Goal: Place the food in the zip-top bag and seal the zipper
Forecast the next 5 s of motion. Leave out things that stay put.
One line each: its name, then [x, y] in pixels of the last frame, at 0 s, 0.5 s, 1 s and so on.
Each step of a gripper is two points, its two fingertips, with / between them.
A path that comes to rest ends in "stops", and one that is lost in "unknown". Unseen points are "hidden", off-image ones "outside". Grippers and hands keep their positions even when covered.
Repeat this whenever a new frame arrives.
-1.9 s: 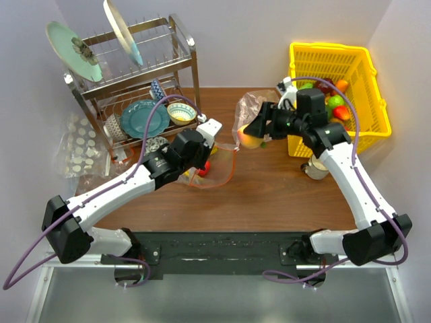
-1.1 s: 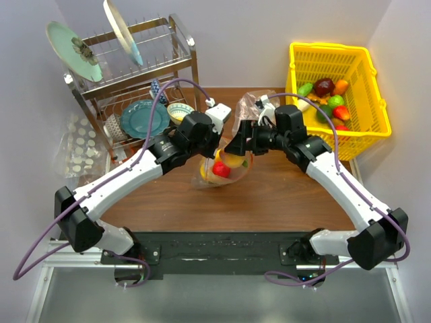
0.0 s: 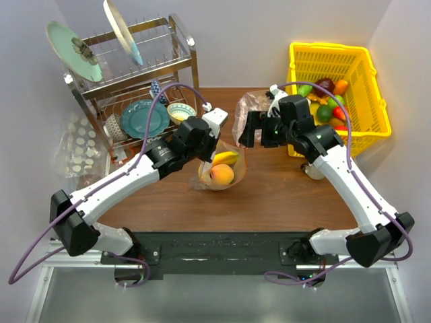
dark green avocado: [324, 114] hidden [324, 114] [324, 114] [324, 114] [324, 114] [325, 114] [325, 113] [326, 116] [332, 102] [316, 93]
robot's right gripper: [240, 140]/[263, 138] [281, 106]/[310, 108] [323, 102]/[348, 112] [321, 114]/[340, 126] [319, 112]/[337, 123] [316, 112]/[333, 124] [317, 113]/[331, 123] [321, 106]/[334, 116] [322, 110]/[334, 120] [327, 96]/[340, 108] [314, 91]/[330, 100]

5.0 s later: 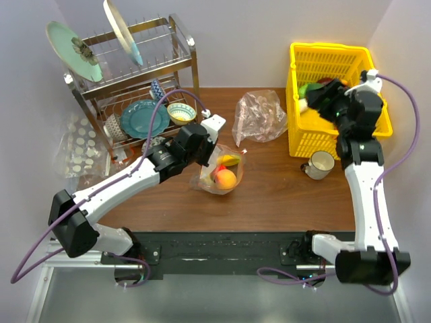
clear zip-top bag with orange zipper: [220, 170] [220, 170] [220, 170] [220, 170] [218, 168] [217, 168] [219, 167] [216, 158] [219, 160] [217, 163] [209, 167]
peach: [226, 179] [225, 178] [224, 178] [225, 180] [222, 176] [219, 174] [221, 172] [206, 162] [211, 163] [210, 165] [202, 167]
dark green avocado: [315, 93] [276, 140] [239, 168] [227, 165] [228, 177] [225, 178] [227, 174] [214, 156] [224, 164] [225, 172] [213, 179]
yellow bananas: [220, 166] [220, 165] [220, 165] [217, 167] [208, 165] [206, 164] [210, 164] [210, 162] [215, 162] [214, 162] [204, 163]
small bright red fruit: [219, 172] [218, 172] [218, 172] [218, 173] [217, 166] [215, 165] [217, 165] [220, 162] [223, 162] [221, 163] [213, 166]
robot's left gripper: [211, 151]/[211, 151] [211, 151]/[211, 151] [210, 150]/[210, 150] [211, 151]/[211, 151] [214, 152]/[214, 152] [213, 151]/[213, 151] [212, 150]/[212, 150] [211, 137]/[211, 137] [210, 145]/[210, 145] [206, 141]/[206, 141] [206, 149]/[206, 149]
robot's right gripper: [311, 93]/[327, 101] [271, 138]/[284, 140] [239, 168]/[248, 165] [221, 170]/[233, 166] [223, 162]/[241, 157] [237, 168]/[249, 166] [244, 167]/[244, 167] [246, 152]/[246, 152] [245, 146]/[245, 146] [237, 152]/[250, 150] [269, 121]/[288, 121]

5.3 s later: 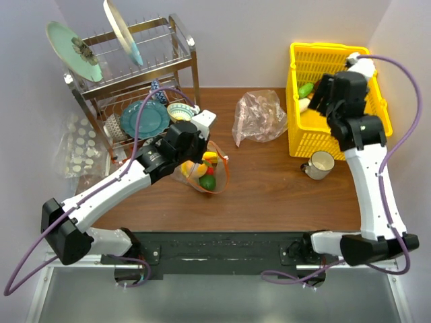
white radish with green leaves: [304, 105] [304, 105] [304, 105] [304, 105] [302, 107] [300, 109] [300, 109] [301, 110] [312, 99] [303, 102] [273, 136]
dark red apple: [325, 87] [325, 87] [325, 87] [325, 87] hidden hidden hidden hidden [321, 116] hidden [321, 114]
light green cucumber: [305, 90] [305, 90] [305, 89] [306, 88] [306, 90] [307, 93] [307, 92] [308, 92] [306, 97] hidden [299, 100]
orange mango: hidden hidden hidden [340, 87] hidden hidden hidden hidden hidden hidden [331, 91]
robot's right gripper: [318, 99]/[340, 106] [334, 91]/[348, 107] [315, 96]/[324, 113] [306, 96]/[312, 113] [303, 99]/[305, 106] [310, 82]/[319, 99] [297, 102]/[307, 117] [293, 106]/[299, 114] [311, 87]/[319, 96] [307, 93]/[317, 101] [265, 131]/[276, 134]

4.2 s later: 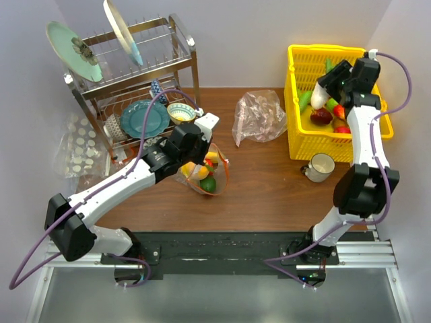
clear zip-top bag with orange zipper: [204, 170] [204, 170] [204, 170] [204, 170] [204, 171] [204, 169] [204, 170] [205, 169] [209, 167] [218, 162] [224, 168]
peach: [199, 171] [199, 171] [199, 171] [199, 171] [199, 171] [200, 169] [198, 171] [198, 171] [201, 170] [211, 171] [219, 167]
dark green avocado: [208, 184] [208, 184] [208, 184] [208, 184] [208, 184] [212, 181] [213, 182] [213, 181] [217, 180] [226, 176] [236, 177]
white radish with green leaves: [321, 90] [287, 113] [263, 154] [247, 180] [229, 182] [223, 172] [215, 173] [216, 172] [219, 168] [223, 159] [232, 160]
yellow bananas: [199, 164] [199, 164] [199, 164] [199, 164] [199, 164] [197, 165] [193, 170] [193, 169] [198, 170] [212, 174] [222, 178]
robot's left gripper: [207, 150]/[207, 150] [207, 150]/[207, 150] [207, 150]/[207, 150] [207, 150]/[207, 150] [207, 150]/[207, 150] [211, 151]/[211, 151] [216, 156]/[216, 156] [212, 152]/[212, 152] [211, 151]/[211, 151] [209, 150]/[209, 150] [210, 140]/[210, 140]
robot's right gripper: [320, 81]/[329, 90] [284, 105]/[295, 110] [257, 152]/[266, 152] [240, 179]/[247, 179] [218, 191]/[226, 191] [218, 163]/[227, 168] [211, 158]/[223, 168] [223, 156]/[237, 162] [230, 178]/[237, 180] [234, 163]/[234, 163] [243, 156]/[243, 156]

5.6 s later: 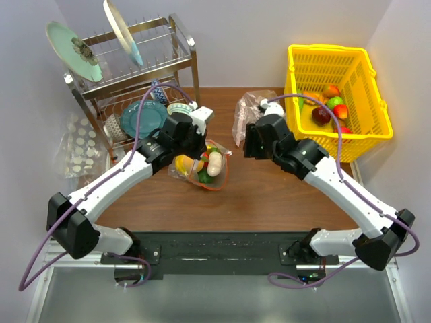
dark red apple: [321, 115] [321, 115] [321, 115] [321, 115] [321, 115] [319, 116] [321, 102] [305, 110] [247, 147] [213, 167] [208, 160]
robot's right gripper: [246, 147]/[259, 146] [315, 109]/[328, 114] [323, 104]/[344, 116] [313, 107]/[332, 116] [315, 108]/[333, 116] [314, 110]/[329, 117] [317, 92]/[333, 102] [302, 96]/[319, 103] [237, 147]/[249, 148] [205, 167]/[217, 164] [200, 156]/[214, 153]

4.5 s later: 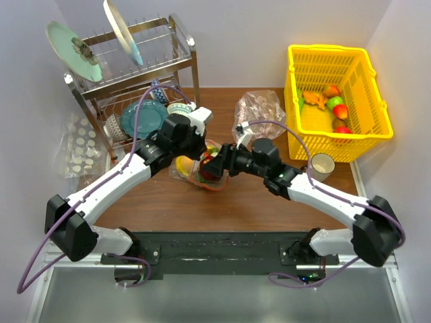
clear zip-top bag with orange zipper: [201, 166] [198, 161] [197, 159] [196, 159] [196, 159] [196, 159] [198, 159] [214, 160] [213, 161] [212, 163] [210, 164]
peach: [191, 164] [188, 162] [187, 161] [187, 161] [187, 161] [187, 161] [188, 162] [205, 167] [205, 164] stops
dark green avocado: [206, 176] [207, 170] [205, 169] [205, 169] hidden hidden hidden [221, 173] [219, 174] [218, 176] [218, 178]
white radish with green leaves: [215, 163] [213, 155] [211, 152] [210, 153] [210, 153] [210, 153] [212, 153] [226, 152] [228, 156] [228, 160] [226, 166]
dark red apple: [211, 168] [207, 159] [207, 159] [214, 163] [208, 167] [207, 168] [209, 168] [210, 159] [212, 161] [212, 165] [209, 171]
yellow bananas: [187, 162] [183, 163] [180, 163] [180, 163] [180, 163] [180, 163] [182, 164] [207, 173] [206, 169] [206, 166] [208, 162]
robot's left gripper: [206, 148]/[206, 148] [203, 145]/[203, 145] [201, 144]/[201, 144] [200, 143]/[200, 143] [200, 143]/[200, 143] [200, 143]/[200, 143] [200, 143]/[200, 143] [200, 143]/[200, 143] [199, 139]/[199, 139] [198, 144]/[198, 144] [195, 146]/[195, 146]
robot's right gripper: [204, 167]/[215, 164] [200, 155]/[214, 152] [200, 155]/[216, 152] [205, 159]/[221, 157] [197, 158]/[216, 154] [223, 163]/[236, 162] [228, 177]/[230, 177] [232, 149]/[232, 149] [239, 164]/[239, 164] [230, 164]/[239, 163] [274, 124]/[284, 125]

